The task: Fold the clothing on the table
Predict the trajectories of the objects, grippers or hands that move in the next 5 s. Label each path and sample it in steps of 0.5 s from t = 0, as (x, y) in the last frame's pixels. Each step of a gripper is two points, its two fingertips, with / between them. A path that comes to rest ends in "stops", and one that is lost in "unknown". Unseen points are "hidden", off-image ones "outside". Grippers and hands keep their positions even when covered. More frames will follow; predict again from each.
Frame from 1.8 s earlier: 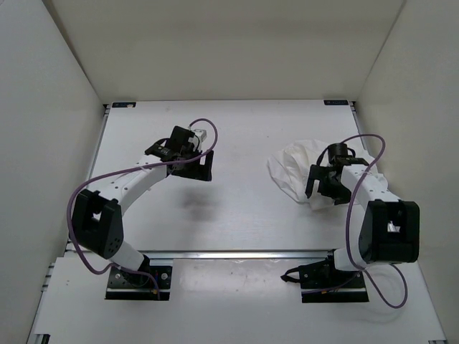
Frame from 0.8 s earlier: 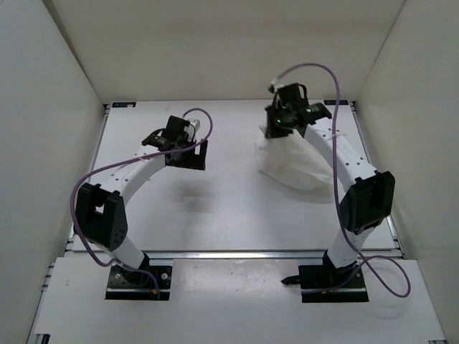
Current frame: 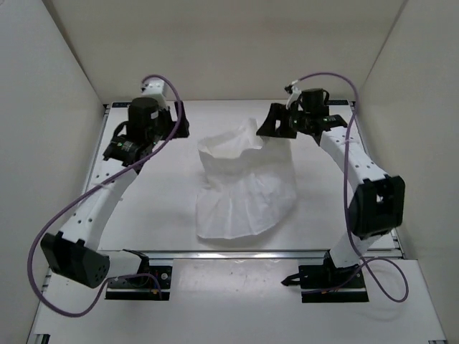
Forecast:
white pleated skirt: (246, 183) (260, 185) (260, 185) (245, 195) (231, 203) (231, 202) (231, 199) (236, 197) (237, 197) (237, 197) (238, 185)
robot's left gripper: (163, 122)/(190, 120) (194, 161)/(215, 161) (217, 159)/(223, 158) (213, 154)/(214, 154) (193, 158)/(208, 155) (193, 160)/(207, 158) (200, 159)/(204, 158) (204, 160)/(204, 160) (196, 155)/(211, 152) (200, 155)/(212, 153) (209, 152)/(209, 152)
robot's right gripper: (259, 134)/(270, 135) (279, 145)/(298, 147) (286, 164)/(297, 163) (285, 177)/(285, 177) (266, 171)/(285, 170) (251, 168)/(267, 160) (262, 158)/(262, 158) (274, 159)/(274, 159) (270, 158)/(283, 157) (264, 153)/(275, 153) (269, 151)/(269, 151)

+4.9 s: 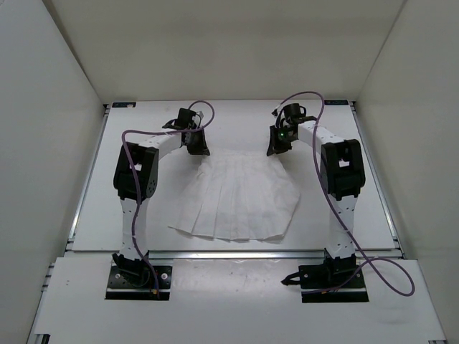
white pleated skirt: (237, 196) (242, 144) (237, 116) (235, 155) (234, 197) (239, 184) (240, 179) (240, 179) (240, 179) (241, 167) (242, 148)
robot's left gripper: (207, 154)/(208, 154) (206, 107)/(207, 107) (179, 83)/(180, 83) (192, 134)/(193, 134) (199, 154)/(200, 154) (190, 137)/(206, 134) (192, 127)/(210, 123) (196, 137)/(212, 133) (197, 140)/(211, 137) (205, 135)/(205, 135) (204, 108)/(204, 108)
robot's right gripper: (269, 155)/(269, 155) (270, 99)/(270, 99) (296, 100)/(296, 100) (281, 139)/(281, 139) (269, 156)/(269, 156) (266, 131)/(273, 132) (267, 124)/(283, 125) (264, 136)/(278, 137) (267, 134)/(277, 134) (269, 134)/(269, 134) (277, 101)/(277, 101)

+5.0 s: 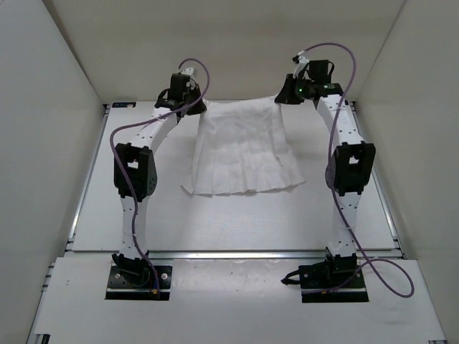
white pleated skirt: (242, 148) (240, 109) (232, 190) (232, 196) (232, 199) (231, 200) (230, 200) (228, 199) (234, 193) (241, 187) (239, 186)
robot's left gripper: (204, 108)/(204, 108) (195, 103)/(195, 103) (187, 166)/(187, 166) (190, 179)/(191, 179) (176, 157)/(198, 158) (169, 181)/(191, 181) (171, 192)/(193, 193) (173, 194)/(192, 195) (185, 190)/(198, 191) (192, 186)/(208, 187) (182, 186)/(197, 186)
robot's right gripper: (277, 101)/(277, 101) (286, 113)/(286, 113) (272, 171)/(272, 171) (266, 180)/(266, 180) (265, 167)/(281, 165) (270, 206)/(287, 206) (270, 209)/(287, 209) (272, 204)/(273, 204) (285, 188)/(285, 188) (276, 182)/(290, 183) (277, 190)/(284, 189)

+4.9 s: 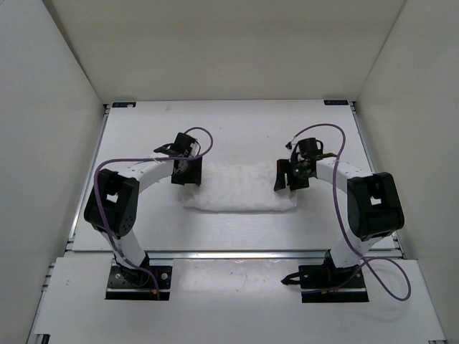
white pleated skirt: (239, 187) (239, 182) (238, 177) (238, 172) (240, 176) (236, 177) (224, 175) (222, 175) (226, 174) (230, 168) (230, 168)
robot's left gripper: (183, 184)/(199, 184) (183, 188)/(198, 188) (191, 185)/(203, 186) (206, 179)/(217, 178) (217, 177)/(226, 175) (214, 177)/(224, 174) (184, 162)/(197, 157) (208, 172)/(214, 170) (203, 186)/(207, 185) (181, 151)/(203, 148) (190, 162)/(191, 162)
robot's right gripper: (275, 189)/(287, 189) (280, 189)/(280, 189) (278, 164)/(278, 164) (248, 157)/(248, 157) (224, 166)/(224, 166) (221, 160)/(230, 160) (247, 158)/(247, 158) (237, 173)/(237, 173) (251, 174)/(251, 174) (259, 144)/(275, 140) (264, 171)/(282, 168)

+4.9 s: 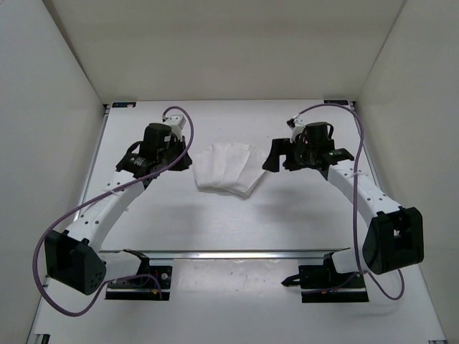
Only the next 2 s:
robot's left gripper: (192, 159)/(193, 159) (184, 164)/(200, 164) (191, 165)/(196, 165) (183, 166)/(206, 166) (181, 173)/(204, 172)
robot's right gripper: (263, 167)/(281, 165) (274, 172)/(277, 172) (267, 175)/(283, 173) (275, 174)/(275, 174) (265, 176)/(284, 175)

